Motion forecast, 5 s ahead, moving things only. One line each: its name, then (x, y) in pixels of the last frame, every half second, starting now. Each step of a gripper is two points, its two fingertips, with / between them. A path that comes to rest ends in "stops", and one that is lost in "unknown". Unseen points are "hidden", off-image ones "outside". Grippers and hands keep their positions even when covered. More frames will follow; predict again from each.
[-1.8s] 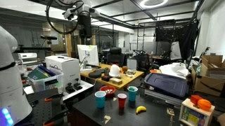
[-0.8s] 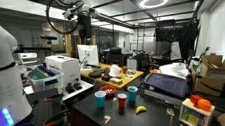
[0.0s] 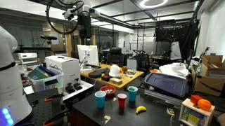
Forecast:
gripper: (88, 46)/(83, 45) (96, 53)/(90, 51) (105, 65)/(98, 63) (107, 75)/(101, 72) (110, 81)/(104, 77) (110, 87)/(102, 84) (110, 87)/(101, 86) (113, 89)/(104, 89) (113, 89)/(104, 90) (113, 88)/(105, 90) (116, 92)/(108, 94)

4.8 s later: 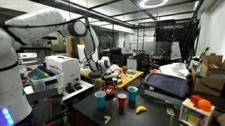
gripper: (115, 90)/(107, 92) (116, 92)/(109, 94) (115, 93)/(112, 94) (114, 93)/(114, 94) (114, 94)/(114, 94) (113, 93)/(112, 93) (110, 94)/(110, 93) (113, 92)/(108, 92) (116, 89)/(107, 90) (115, 90)/(106, 90) (113, 90)/(108, 91)

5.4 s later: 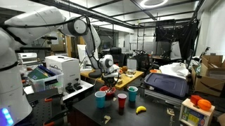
gripper: (112, 91)/(111, 91) (112, 91)/(112, 91) (113, 91)/(113, 91) (113, 91)/(112, 91) (110, 89)/(110, 89) (108, 88)/(107, 88) (107, 87)/(107, 87) (107, 86)/(106, 86) (108, 87)/(107, 87) (110, 87)/(110, 87) (115, 89)/(114, 89)

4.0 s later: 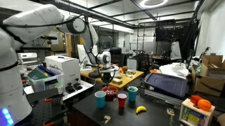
gripper: (108, 87)/(107, 87) (110, 87)/(110, 87) (115, 89)/(114, 89) (114, 90)/(114, 90) (115, 90)/(114, 90) (115, 88)/(115, 88) (116, 87)/(116, 87) (116, 89)/(116, 90) (115, 90)/(114, 91) (115, 90)/(114, 91) (110, 89)/(110, 89)

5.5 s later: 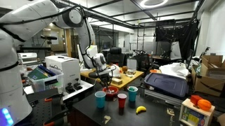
gripper: (108, 90)/(108, 90) (106, 90)/(105, 90) (104, 89)/(103, 90) (103, 90)/(103, 90) (103, 89)/(102, 89) (102, 89)/(102, 89) (103, 89)/(102, 89) (103, 89)/(103, 90) (105, 89)/(104, 89) (108, 88)/(107, 88) (108, 90)/(107, 90)

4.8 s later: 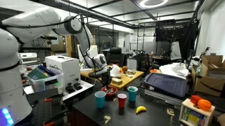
gripper: (108, 88)/(108, 89) (107, 91)/(107, 91) (106, 92)/(106, 92) (106, 91)/(105, 91) (105, 91)/(105, 91) (106, 91)/(104, 91) (110, 89)/(104, 90) (112, 91)/(103, 93) (111, 93)/(106, 94) (109, 94)/(108, 94) (110, 93)/(109, 93)

